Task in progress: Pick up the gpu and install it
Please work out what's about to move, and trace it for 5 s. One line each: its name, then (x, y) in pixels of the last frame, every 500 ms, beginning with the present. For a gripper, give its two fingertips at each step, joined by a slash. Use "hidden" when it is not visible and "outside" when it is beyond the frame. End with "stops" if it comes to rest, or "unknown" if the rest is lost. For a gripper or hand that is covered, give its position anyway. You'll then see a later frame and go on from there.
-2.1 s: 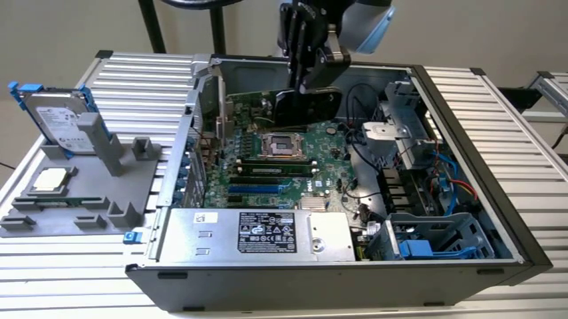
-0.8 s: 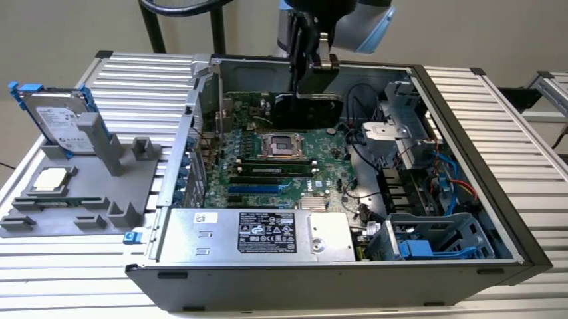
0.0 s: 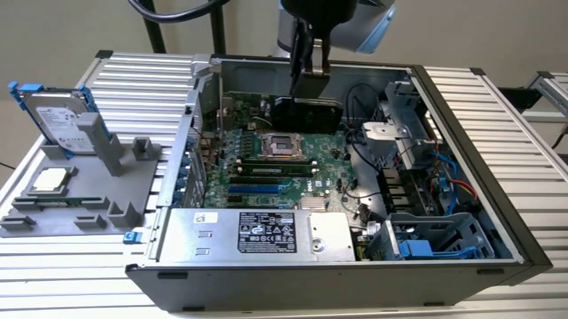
graphics card with black cooler: (280, 113) (280, 114) (280, 115) (280, 117) (280, 119) (280, 122) (280, 124) (279, 126) stops
gripper: (299, 109)/(299, 109) (299, 111)/(299, 111) (299, 111)/(299, 111) (299, 113)/(299, 113) (299, 116)/(299, 116) (298, 119)/(298, 119) (298, 121)/(298, 121) stops

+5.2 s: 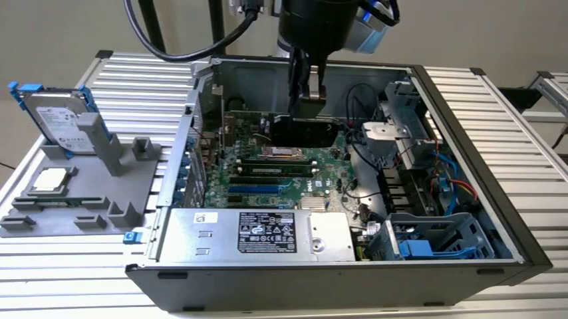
graphics card with black cooler: (279, 129) (277, 134) (275, 138) (274, 142) (272, 146) (271, 150) (270, 152) stops
gripper: (297, 125)/(297, 125) (295, 130)/(295, 130) (294, 134)/(294, 134) (292, 139)/(292, 139) (291, 142)/(291, 142) (289, 146)/(289, 146) (288, 149)/(288, 149) stops

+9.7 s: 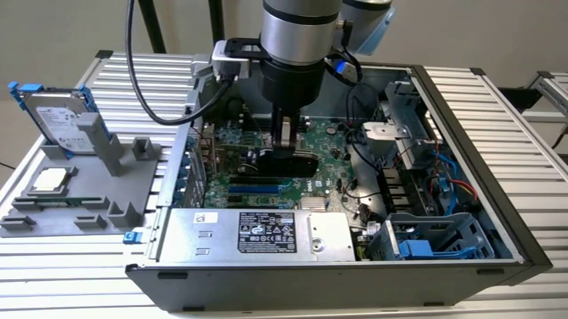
graphics card with black cooler: (261, 162) (261, 163) (260, 163) (260, 164) (260, 164) (260, 164) (260, 165) (258, 166) (257, 166) (254, 167) (251, 168)

